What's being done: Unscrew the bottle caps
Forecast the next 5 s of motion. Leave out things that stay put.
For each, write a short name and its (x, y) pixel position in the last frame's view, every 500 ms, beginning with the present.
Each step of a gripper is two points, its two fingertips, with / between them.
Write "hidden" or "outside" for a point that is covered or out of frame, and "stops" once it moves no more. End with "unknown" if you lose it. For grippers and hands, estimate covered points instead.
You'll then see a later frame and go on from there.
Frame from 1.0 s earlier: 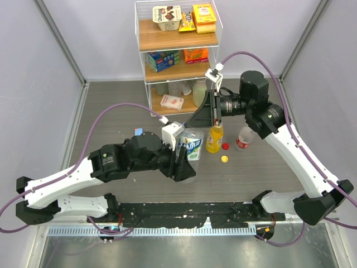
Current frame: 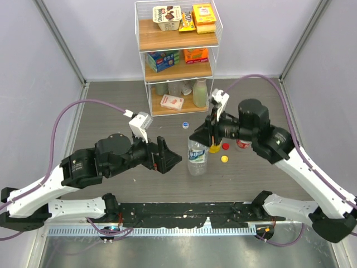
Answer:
robot's left gripper: (163, 148)/(181, 157) (165, 149)/(184, 157) (165, 151)/(184, 159) (167, 152)/(187, 161) (168, 153)/(187, 162) (168, 153)/(187, 162) (168, 156)/(188, 165) (167, 163)/(187, 171) (165, 166)/(185, 174) (144, 153)/(164, 154) (131, 145)/(150, 141)
robot's right gripper: (191, 136)/(195, 131) (191, 144)/(193, 135) (190, 149)/(192, 141) (190, 158)/(193, 151) (190, 158)/(196, 145) (191, 156)/(200, 140) (187, 143)/(198, 126) (194, 129)/(210, 114) (199, 122)/(218, 110) (219, 102)/(242, 95) (259, 93)/(282, 97)

